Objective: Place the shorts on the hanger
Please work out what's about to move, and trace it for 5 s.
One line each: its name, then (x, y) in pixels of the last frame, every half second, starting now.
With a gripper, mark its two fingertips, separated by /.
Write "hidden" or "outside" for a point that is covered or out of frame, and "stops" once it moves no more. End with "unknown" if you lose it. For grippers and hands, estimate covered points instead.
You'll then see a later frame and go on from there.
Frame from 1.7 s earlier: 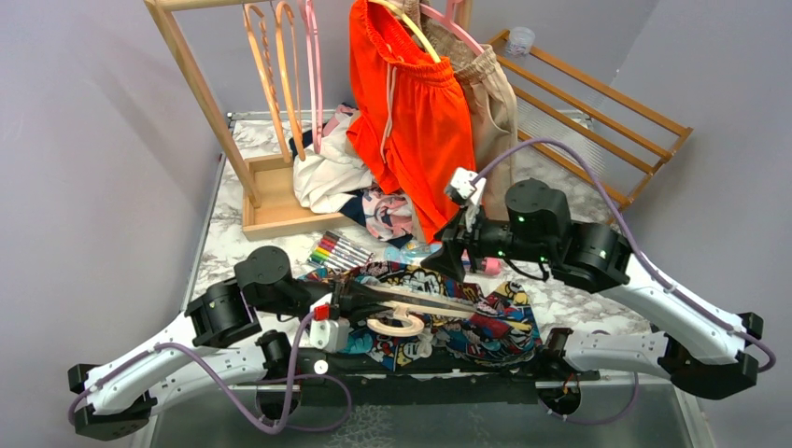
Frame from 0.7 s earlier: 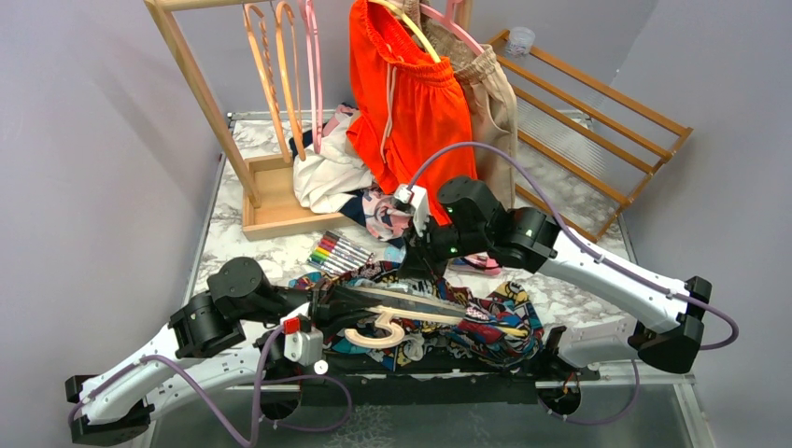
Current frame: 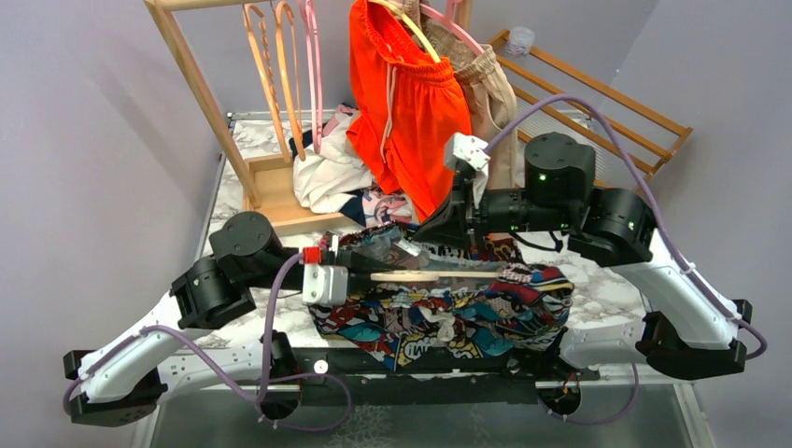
comic-print shorts: (439, 297) (440, 300) (440, 303) (441, 305) (435, 298) (427, 282) (426, 281) (425, 283) (430, 301) (436, 311) (442, 306)
light wooden hanger: (415, 277) (423, 275) (432, 273) (435, 275) (425, 261) (413, 230) (410, 230) (408, 234) (425, 260) (439, 272) (451, 262)
robot's left gripper: (408, 273)/(408, 275) (425, 264)/(425, 266) (426, 269)/(426, 270) (424, 271)/(424, 273) (413, 254)/(413, 256) (397, 234)/(398, 236) (394, 232)/(395, 234) (393, 232)/(394, 234) (417, 273)/(417, 275) (425, 272)/(425, 274) (430, 255)/(430, 284)
robot's right gripper: (414, 235)/(414, 235) (431, 243)/(431, 242) (427, 259)/(427, 250) (429, 269)/(428, 247) (460, 268)/(462, 233) (468, 230)/(483, 206) (471, 201)/(483, 194) (478, 216)/(496, 199) (458, 271)/(458, 239) (455, 293)/(452, 270) (453, 270)/(453, 269)

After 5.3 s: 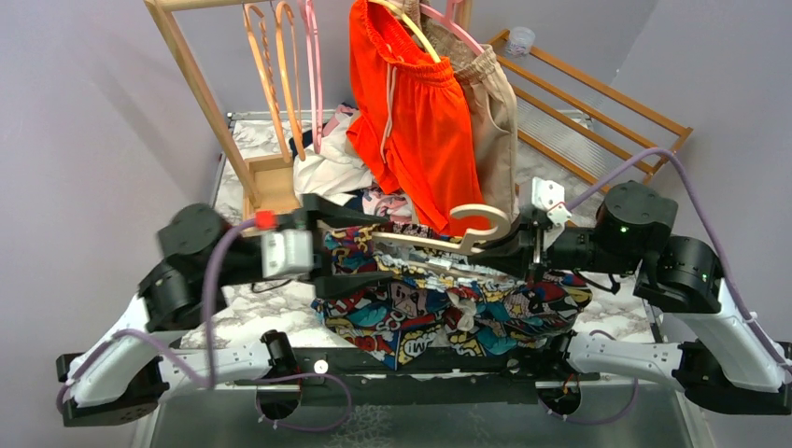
comic-print shorts: (445, 297) (452, 207) (458, 256) (460, 261) (464, 265) (465, 267) (464, 270) (457, 271) (464, 273) (462, 275) (451, 262)
light wooden hanger: (464, 249) (522, 172) (488, 184) (480, 192) (477, 197) (474, 200) (471, 204) (472, 208) (480, 211) (466, 212) (445, 194)
robot's left gripper: (389, 220)/(395, 269) (298, 187)/(322, 239) (297, 183)/(323, 227) (333, 189)/(348, 210) (325, 180)/(345, 199) (361, 204)/(374, 227) (375, 217)/(376, 219) (331, 195)/(332, 195) (332, 205)/(334, 206) (305, 189)/(328, 219) (387, 174)/(404, 215)
robot's right gripper: (469, 255)/(469, 254) (505, 185)/(506, 183) (500, 196)/(501, 194) (489, 204)/(489, 203) (484, 208)/(484, 207) (478, 212)/(479, 211) (478, 214)/(479, 212) (482, 219)/(482, 217) (484, 223)/(484, 222) (484, 221)/(484, 220) (461, 216)/(462, 215)

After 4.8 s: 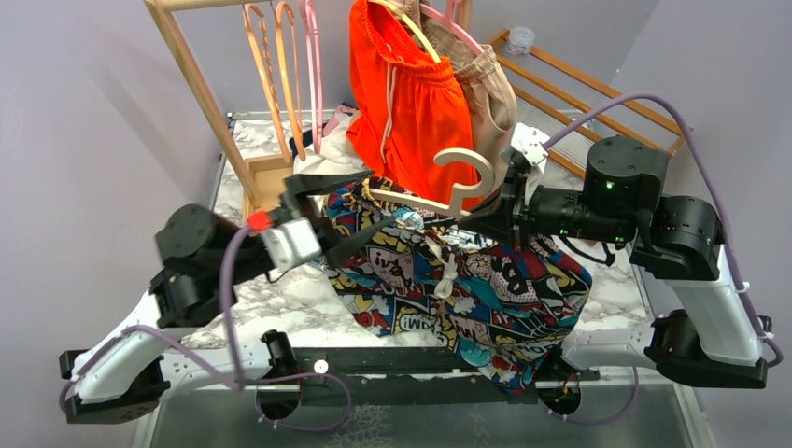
comic-print shorts: (458, 276) (440, 241) (422, 205) (399, 181) (391, 199) (414, 222) (420, 232) (422, 240) stops
light wooden hanger: (453, 212) (433, 168) (414, 124) (397, 94) (380, 120) (398, 150) (401, 168) (402, 179) (403, 183) (403, 188) (401, 190)
orange plastic hanger: (266, 80) (266, 80) (266, 80) (266, 80) (266, 80) (264, 80) (260, 80) (256, 80) (252, 80) (246, 79) (244, 78)
orange plastic hanger: (290, 78) (290, 78) (290, 78) (290, 78) (290, 78) (286, 78) (281, 78) (277, 78) (274, 77) stops
robot's left gripper: (375, 171)/(394, 213) (297, 178)/(327, 214) (272, 207)/(301, 236) (296, 221)/(321, 248) (281, 206)/(310, 234) (343, 164)/(369, 200) (388, 154)/(401, 185) (398, 154)/(402, 176) (402, 160)/(402, 165) (400, 163)/(401, 168) (399, 167)/(399, 172)
robot's right gripper: (460, 221)/(461, 219) (468, 183)/(469, 182) (429, 134)/(430, 133) (399, 109)/(400, 108) (381, 128)/(382, 128) (401, 161)/(402, 161) (407, 180)/(407, 179) (408, 189)/(409, 188) (411, 194)/(412, 193) (413, 198)/(417, 193) (421, 206)/(440, 181)

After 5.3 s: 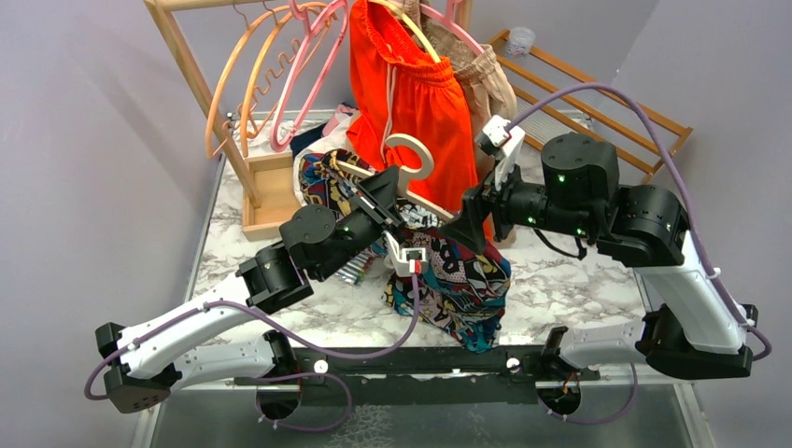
comic-print shorts: (418, 244) (418, 244) (418, 243) (414, 225) (402, 197) (388, 172) (375, 153) (371, 140) (373, 137) (370, 129) (369, 127)
light wooden hanger: (400, 191) (400, 191) (400, 188) (402, 157) (400, 114) (394, 82) (382, 55) (372, 37) (376, 30) (368, 24) (365, 22)
orange plastic hanger: (243, 78) (242, 78) (243, 78) (243, 78) (243, 78) (243, 78) (244, 78) (246, 79) (257, 80) stops
orange plastic hanger: (270, 77) (270, 77) (271, 77) (271, 77) (270, 77) (270, 77) (272, 77) (276, 78) (289, 77) (296, 77) (298, 77)
robot's left gripper: (397, 168)/(397, 173) (396, 167)/(396, 172) (395, 167)/(395, 172) (353, 145)/(371, 181) (275, 175)/(314, 206) (286, 205)/(324, 236) (302, 219)/(339, 251) (308, 225)/(345, 256) stops
robot's right gripper: (440, 229)/(462, 200) (445, 237)/(461, 217) (448, 227)/(449, 226) (450, 200)/(451, 199) (440, 170)/(441, 169) (417, 136)/(419, 135) (403, 110)/(405, 109) (378, 90)/(380, 90) (388, 76)/(390, 76) (376, 72)/(378, 72) (370, 67)/(372, 67)

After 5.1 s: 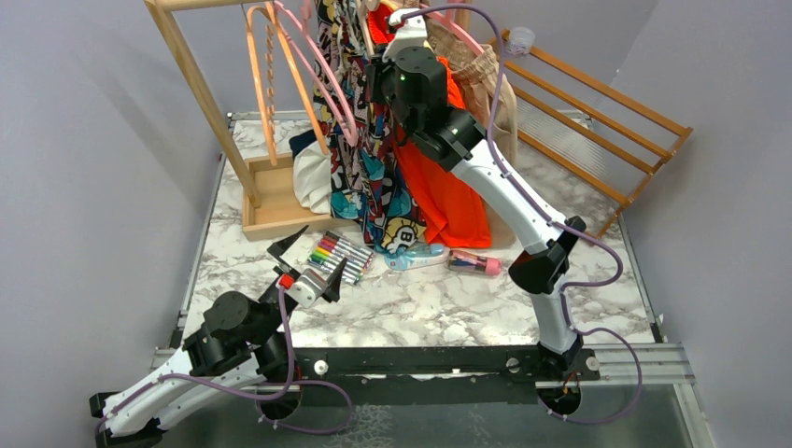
comic-print shorts: (369, 126) (369, 127) (370, 132) (368, 135) (366, 136) (368, 137) (374, 139) stops
light wooden hanger: (364, 21) (362, 22) (359, 24) (361, 26) (361, 27) (361, 30) (359, 37) (362, 30) stops
orange plastic hanger: (262, 80) (261, 80) (256, 80) (252, 80) (249, 80) (253, 81) (262, 82) (276, 77) (282, 75) (273, 78) (268, 79)
orange plastic hanger: (298, 77) (293, 77) (288, 78) (284, 78) (281, 78) (285, 78) (298, 77) (301, 73) (305, 70) (300, 73) (297, 75)
robot's left gripper: (310, 226)/(346, 257) (312, 227)/(347, 258) (313, 227)/(348, 258) (314, 227)/(349, 259) (315, 227)/(349, 259) (315, 227)/(349, 259) (315, 228)/(349, 259) (316, 228)/(350, 259) (311, 226)/(347, 256) (307, 208)/(351, 224) (315, 216)/(354, 227)
robot's right gripper: (370, 67)/(372, 66) (368, 68)/(369, 68) (353, 69)/(370, 67) (371, 69)/(403, 62) (373, 118)/(402, 109) (385, 119)/(389, 117) (401, 109)/(402, 109) (401, 135)/(426, 126) (425, 209)/(446, 195) (414, 235)/(437, 223) (427, 219)/(429, 218)

